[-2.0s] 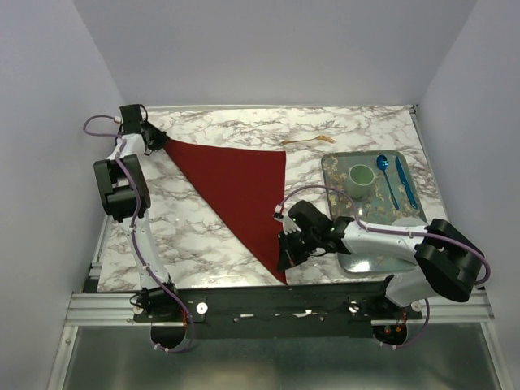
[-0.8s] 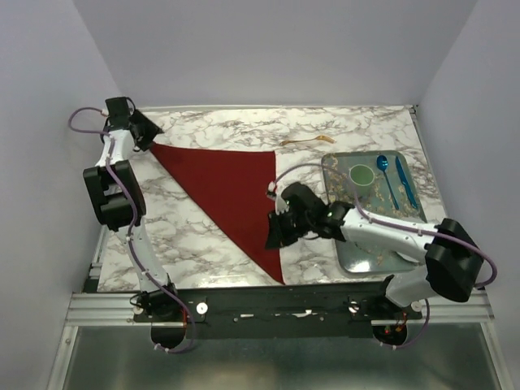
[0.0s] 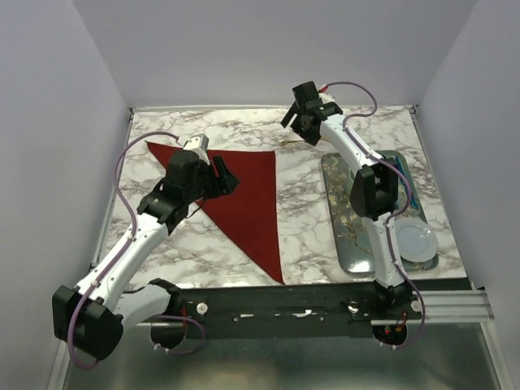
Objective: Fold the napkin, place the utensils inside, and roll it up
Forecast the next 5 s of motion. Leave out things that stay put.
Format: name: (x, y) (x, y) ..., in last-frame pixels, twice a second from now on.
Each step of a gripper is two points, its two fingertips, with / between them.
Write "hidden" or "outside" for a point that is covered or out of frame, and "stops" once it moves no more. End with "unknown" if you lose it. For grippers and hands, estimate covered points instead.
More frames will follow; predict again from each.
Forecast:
gold fork: (309, 140) (309, 140) (309, 140) (309, 140) (301, 130) (287, 159) (273, 188) (266, 190) (252, 189) (245, 193) (239, 194)
robot's left gripper: (221, 183)/(238, 180) (218, 187)/(234, 186) (209, 185)/(227, 183) (204, 184)/(224, 182) (223, 165)/(237, 155) (249, 161)/(260, 151) (245, 169)/(264, 163) (259, 177)/(267, 176) (254, 173)/(254, 173) (239, 182)/(239, 182) (233, 182)/(233, 182)
robot's right gripper: (287, 127)/(305, 140) (288, 140)/(300, 153) (287, 141)/(291, 147) (292, 141)/(292, 141) (298, 148)/(298, 148) (278, 211)/(278, 211) (280, 212)/(280, 212) (280, 210)/(280, 210) (267, 215)/(282, 207) (250, 206)/(259, 200) (242, 203)/(248, 199)

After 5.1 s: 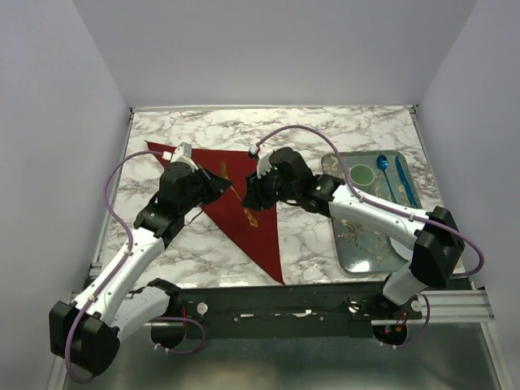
gold fork: (237, 194) (228, 191) (224, 191) (214, 185) (203, 185) (202, 193) (203, 195) (204, 197) (204, 197) (204, 201) (203, 202)
robot's left gripper: (230, 181)/(230, 181) (219, 179)/(219, 179) (217, 180)/(217, 180) (191, 188)/(210, 172) (145, 182)/(171, 166) (142, 182)/(170, 168) (144, 182)/(172, 168) stops
robot's right gripper: (242, 204)/(247, 199) (238, 209)/(245, 203) (238, 212)/(241, 208) (230, 206)/(230, 206) (213, 199)/(213, 199) (216, 209)/(216, 209) (218, 211)/(218, 211) stops

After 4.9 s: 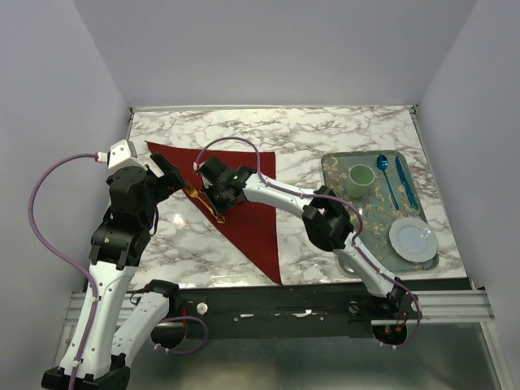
robot's left gripper: (148, 181)/(175, 168) (155, 189)/(177, 174) (173, 194)/(173, 194) (174, 184)/(174, 184) (179, 184)/(179, 184) (181, 184)/(181, 184) (175, 184)/(178, 182) (144, 159)/(153, 147) (146, 150)/(151, 141) (146, 150)/(152, 139) (139, 146)/(147, 139)
robot's right gripper: (216, 214)/(216, 214) (217, 215)/(225, 211) (246, 200)/(255, 197) (254, 211)/(263, 208) (255, 210)/(264, 207) (255, 210)/(264, 207) (256, 212)/(265, 209) (255, 208)/(264, 204) (261, 197)/(270, 194) stops

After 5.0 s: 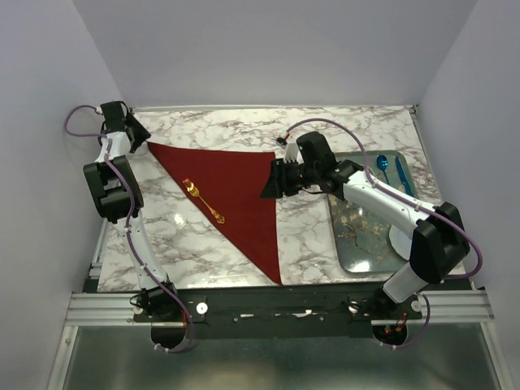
robot's left gripper: (139, 144)/(147, 137) (139, 150)/(152, 142) (138, 151)/(153, 143) (144, 152)/(153, 146) (144, 148)/(151, 143) (148, 146)/(151, 145) (154, 142)/(154, 142) (183, 148)/(183, 148) (208, 160)/(208, 160) (219, 178)/(219, 178) (223, 197)/(223, 197)
robot's right gripper: (261, 196)/(268, 194) (261, 196)/(269, 194) (261, 198)/(269, 196) (261, 199)/(269, 197) (261, 200)/(269, 198) (261, 200)/(268, 198) (264, 200)/(271, 198) (273, 208)/(280, 206) (276, 215)/(284, 212) stops

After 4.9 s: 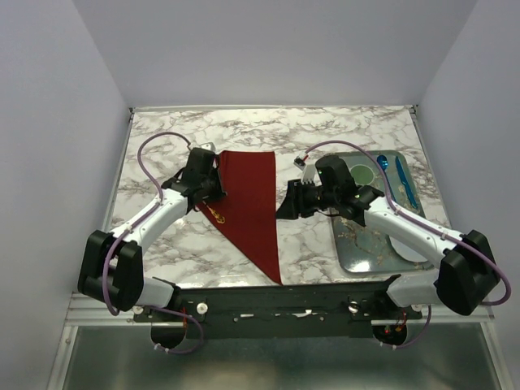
dark red cloth napkin: (240, 201) (240, 201) (240, 202) (240, 202) (240, 202) (240, 202) (240, 202) (240, 202) (240, 202) (236, 193) (231, 188)
robot's left gripper: (223, 192)/(223, 192) (226, 203)/(226, 203) (224, 211)/(226, 210) (220, 201)/(239, 197) (240, 219)/(250, 219) (268, 264)/(275, 270) (274, 274)/(282, 284) (276, 274)/(286, 286) (276, 270)/(277, 271) (245, 209)/(245, 209) (209, 184)/(209, 184)
robot's right gripper: (275, 215)/(283, 213) (275, 217)/(282, 215) (274, 218)/(281, 217) (268, 221)/(275, 220) (279, 223)/(287, 222) (302, 215)/(311, 215) (307, 223)/(316, 223) (308, 223)/(317, 222) (308, 223)/(317, 223) (303, 219)/(312, 219) (299, 218)/(308, 219)

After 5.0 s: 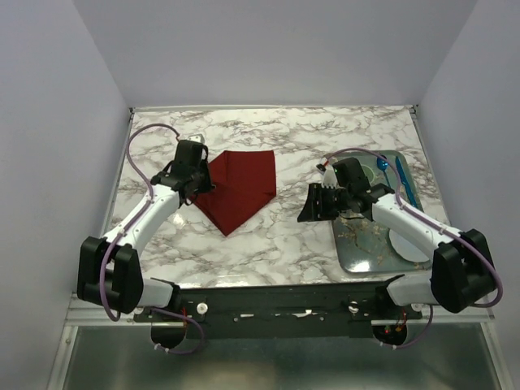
robot's left gripper: (210, 185)/(210, 185) (198, 179)/(198, 179) (193, 177)/(193, 177) (196, 176)/(196, 176) (181, 173)/(196, 167) (198, 175)/(204, 172) (196, 178)/(203, 175) (183, 170)/(199, 164) (184, 174)/(198, 169) (183, 181)/(189, 179) (179, 182)/(187, 179)
robot's right gripper: (299, 218)/(308, 219) (296, 217)/(305, 218) (292, 217)/(301, 218) (289, 216)/(297, 217) (274, 202)/(282, 203) (255, 188)/(262, 190) (250, 186)/(254, 187) (253, 186)/(258, 187) (245, 178)/(252, 179) (252, 192)/(258, 193) (254, 192)/(260, 193)

